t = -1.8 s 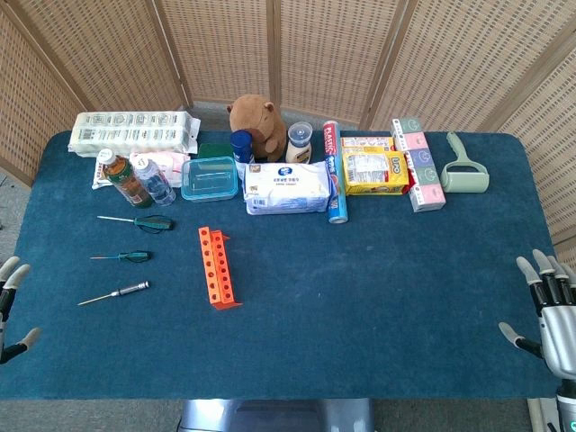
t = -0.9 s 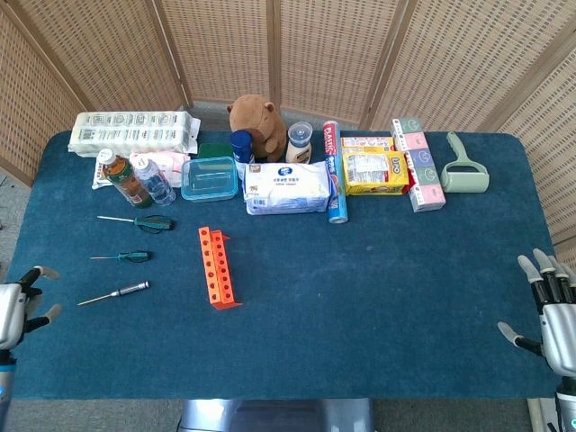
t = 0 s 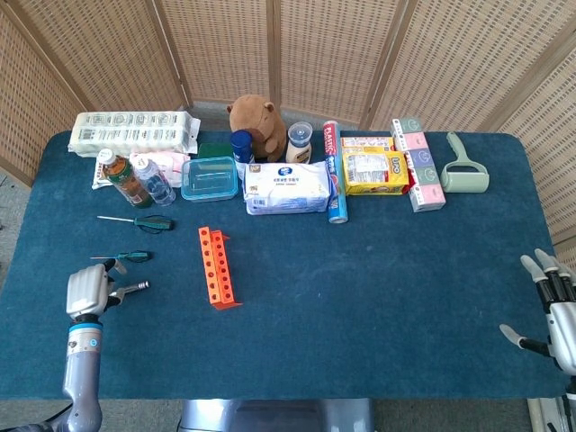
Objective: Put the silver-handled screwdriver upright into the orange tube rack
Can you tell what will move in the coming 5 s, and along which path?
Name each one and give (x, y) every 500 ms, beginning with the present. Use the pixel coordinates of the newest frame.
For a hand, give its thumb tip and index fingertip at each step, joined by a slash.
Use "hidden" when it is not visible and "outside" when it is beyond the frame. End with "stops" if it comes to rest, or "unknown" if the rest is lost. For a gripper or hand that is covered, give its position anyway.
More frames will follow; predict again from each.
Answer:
silver-handled screwdriver: (119, 293) (119, 293) (119, 293) (119, 293) (119, 292) (122, 290) (133, 288) (151, 290) (159, 294) (170, 300) (180, 306)
left robot hand: (122, 290)/(125, 272) (131, 293)/(134, 276) (134, 293)/(137, 280) (136, 292)/(140, 282) (136, 292)/(141, 283) (137, 291)/(142, 283) (139, 291)/(145, 282) (142, 293)/(149, 284) (144, 299)/(151, 290) (153, 308)/(162, 298) (164, 314)/(173, 304)
right robot hand: (501, 326)/(522, 257) (501, 327)/(522, 257) (502, 327)/(523, 257) (502, 327)/(524, 257) (502, 327)/(523, 257) (501, 327)/(522, 257) (499, 328)/(519, 258) (496, 328)/(516, 259) (495, 328)/(513, 259) stops

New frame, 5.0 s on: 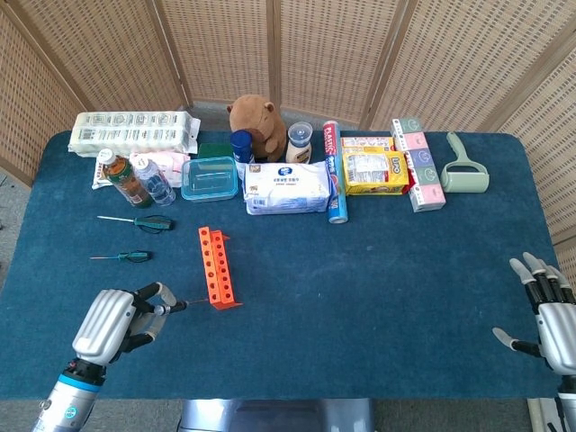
silver-handled screwdriver: (180, 306) (184, 302) (190, 302) (194, 297) (200, 293) (208, 290) (213, 291) stops
left robot hand: (164, 314)/(173, 304) (169, 310)/(178, 300) (177, 310)/(186, 300) (180, 302)/(189, 293) (187, 296)/(195, 287) (194, 290)/(202, 282) (202, 291)/(210, 283) stops
right robot hand: (493, 328)/(510, 260) (494, 329)/(512, 260) (496, 329)/(514, 259) (496, 328)/(514, 259) (496, 328)/(514, 259) (496, 328)/(515, 259) (496, 328)/(515, 258) (498, 328)/(518, 258) stops

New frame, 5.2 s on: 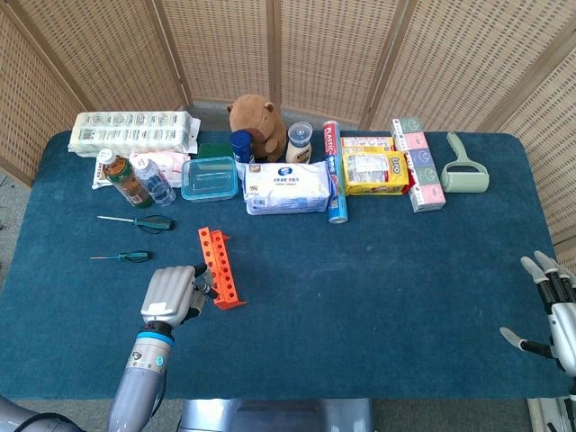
left robot hand: (203, 293)/(212, 284) (206, 298)/(215, 265) (204, 302)/(217, 259) (202, 316)/(225, 267) (201, 322)/(231, 280) (200, 321)/(231, 286) (202, 321)/(232, 290) (203, 322)/(232, 291) (199, 322)/(228, 291) (197, 322)/(226, 291) (204, 324)/(235, 293)

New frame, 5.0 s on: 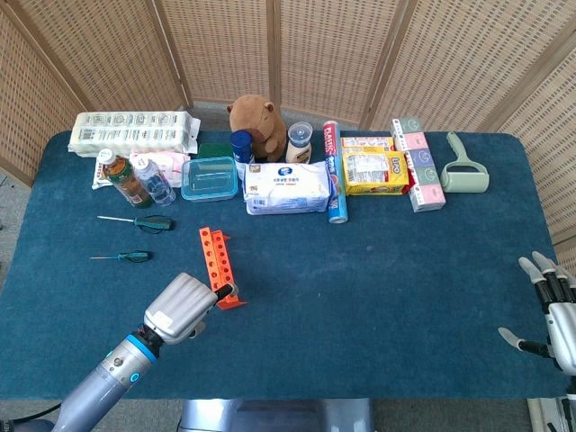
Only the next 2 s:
left robot hand: (204, 324)/(235, 293) (199, 325)/(229, 292) (187, 319)/(218, 283) (167, 309)/(195, 263) (132, 301)/(158, 240)

